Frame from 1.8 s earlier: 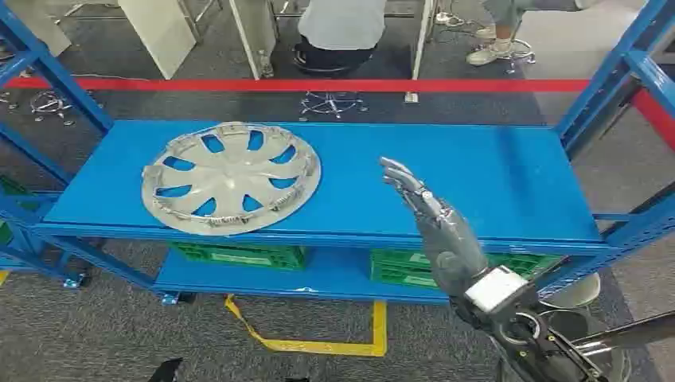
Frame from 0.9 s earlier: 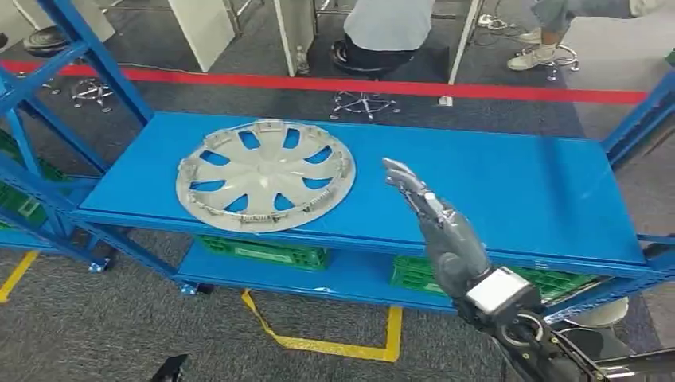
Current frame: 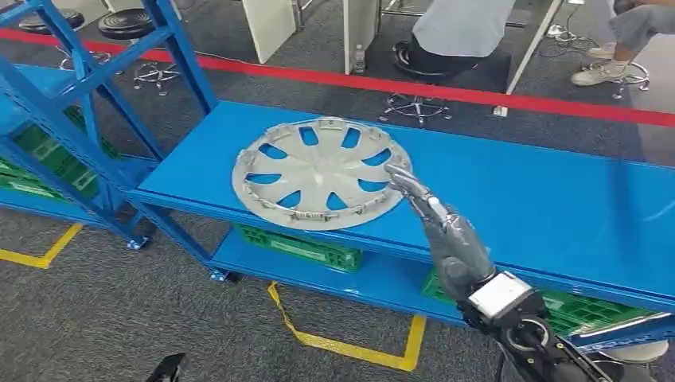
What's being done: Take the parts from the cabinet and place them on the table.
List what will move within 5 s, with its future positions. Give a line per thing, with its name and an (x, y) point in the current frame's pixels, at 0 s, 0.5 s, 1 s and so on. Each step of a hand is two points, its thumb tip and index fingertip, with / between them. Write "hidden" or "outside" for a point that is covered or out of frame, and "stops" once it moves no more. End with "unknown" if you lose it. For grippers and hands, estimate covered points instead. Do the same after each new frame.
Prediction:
gray plastic wheel cover: (323, 172) (335, 171) (371, 175) (382, 176) (389, 176) (383, 176) (382, 176) (387, 179) (388, 193) (368, 217) (358, 237)
right robot hand: (435, 251)/(386, 166) (417, 247)/(364, 165) (433, 251)/(384, 168) (430, 251)/(379, 168) (427, 250)/(375, 168) (426, 249)/(375, 167) (425, 248)/(374, 167) (427, 250)/(376, 169) (426, 253)/(376, 172) (419, 255)/(370, 175) (420, 254)/(373, 173)

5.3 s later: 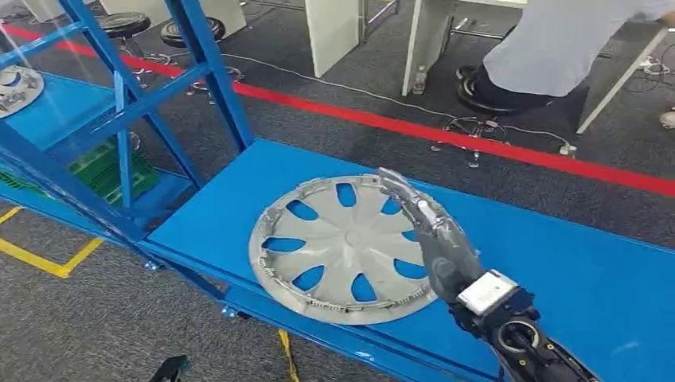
right robot hand: (425, 253)/(378, 170) (419, 252)/(378, 169) (394, 258)/(369, 189) (379, 257)/(374, 199) (403, 233)/(393, 173) (406, 229)/(395, 172) (409, 224)/(397, 170) (409, 225)/(399, 172) (408, 233)/(398, 185) (409, 235)/(399, 187) (414, 232)/(406, 183)

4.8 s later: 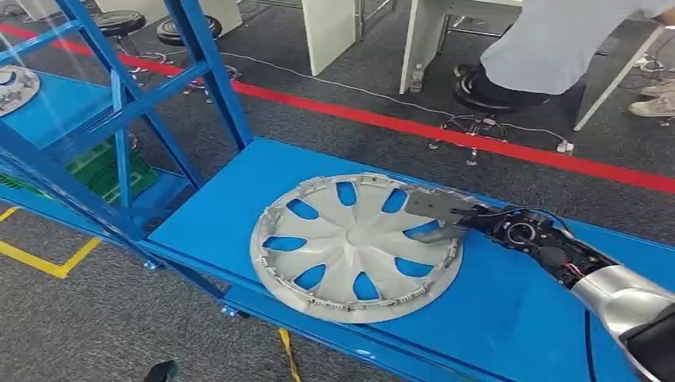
right robot hand: (410, 235)/(400, 187) (419, 228)/(415, 177) (425, 222)/(423, 173) (417, 215)/(418, 166) (412, 210)/(416, 162) (410, 209)/(414, 162) (405, 213)/(409, 167) (391, 217)/(397, 172) (391, 217)/(397, 172) (393, 219)/(395, 177) (394, 221)/(394, 183)

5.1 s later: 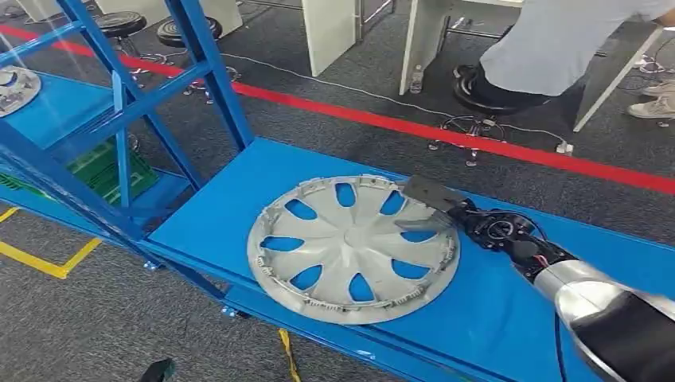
gray plastic wheel cover: (353, 249) (339, 269) (339, 273) (339, 273) (339, 273) (339, 272) (340, 272) (346, 267) (350, 228) (345, 173) (348, 149)
right robot hand: (394, 222)/(393, 184) (399, 210)/(396, 202) (398, 220)/(396, 206) (402, 234)/(398, 209) (404, 235)/(398, 209) (404, 229)/(397, 207) (400, 215)/(394, 205) (403, 208)/(399, 197) (423, 184)/(421, 175) (444, 154)/(445, 146) (457, 145)/(456, 135)

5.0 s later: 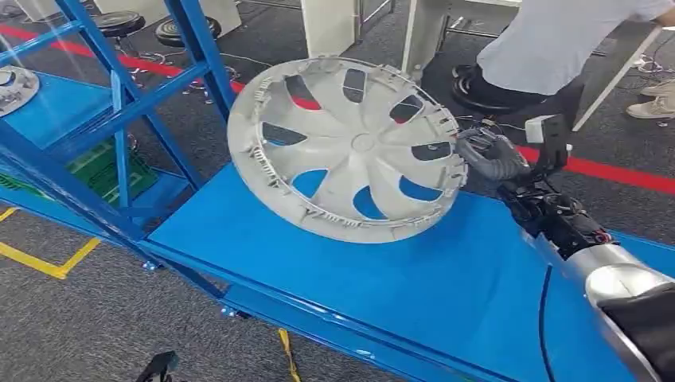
gray plastic wheel cover: (348, 149) (311, 153) (348, 211) (339, 227) (324, 238) (306, 244) (301, 251) (306, 254) (310, 257) (325, 257) (335, 260)
right robot hand: (457, 145)/(456, 135) (423, 146)/(425, 137) (398, 148)/(399, 139) (377, 151)/(377, 143) (361, 155)/(360, 147) (359, 162)/(360, 154) (368, 173)/(368, 164) (373, 180)/(374, 170) (378, 184)/(380, 174) (389, 187)/(391, 177) (395, 190)/(397, 180)

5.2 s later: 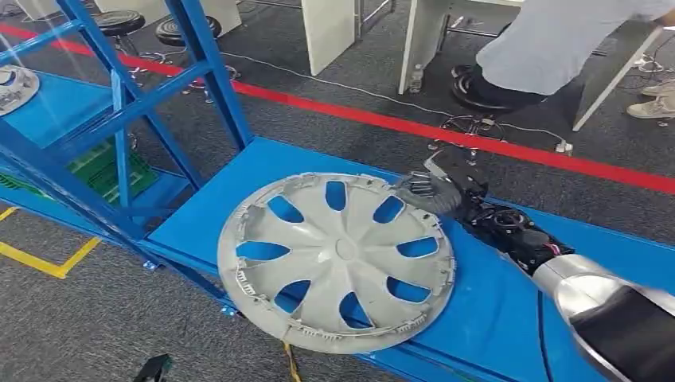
gray plastic wheel cover: (336, 262) (358, 250) (364, 250) stops
right robot hand: (395, 191)/(397, 181) (418, 189)/(417, 179) (413, 201)/(422, 170) (420, 204)/(426, 168) (419, 209)/(407, 159) (416, 208)/(402, 158) (410, 196)/(404, 146) (410, 198)/(407, 149) (407, 205)/(404, 157) (402, 212)/(398, 164) (395, 221)/(392, 173)

